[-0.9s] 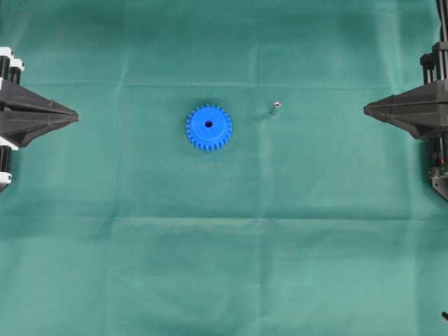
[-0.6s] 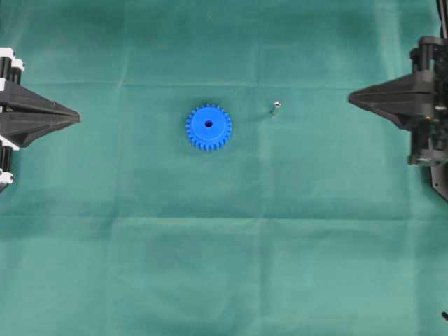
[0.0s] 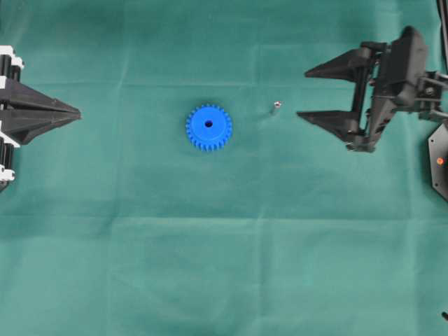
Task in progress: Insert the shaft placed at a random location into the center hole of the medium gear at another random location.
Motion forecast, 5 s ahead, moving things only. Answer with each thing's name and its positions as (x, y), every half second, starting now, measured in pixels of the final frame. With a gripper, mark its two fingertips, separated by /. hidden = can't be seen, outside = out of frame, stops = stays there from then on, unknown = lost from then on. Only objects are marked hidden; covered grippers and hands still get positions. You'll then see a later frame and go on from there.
small metal shaft: (276, 108) (276, 108) (276, 108) (276, 108) (274, 104) (276, 97) (265, 97) (232, 106) (213, 112) (211, 114) (208, 117)
robot's right gripper: (294, 116)/(302, 71) (270, 114)/(279, 77) (265, 117)/(274, 81) (269, 104)/(271, 98) (268, 101)/(270, 96) (271, 90)/(272, 84) (263, 91)/(264, 85) (223, 103)/(224, 97) (197, 109)/(197, 103) (196, 110)/(197, 104) (197, 113)/(198, 107)

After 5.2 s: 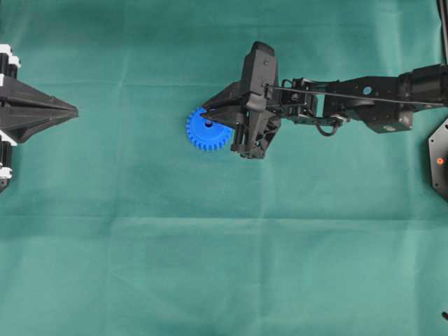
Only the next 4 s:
robot's right gripper: (198, 112)/(199, 107) (199, 109)/(200, 104) (197, 114)/(198, 108) (196, 111)/(197, 105) (197, 113)/(198, 107) (199, 119)/(200, 113) (198, 123)/(199, 117) (198, 124)/(199, 117) (193, 135)/(199, 99)

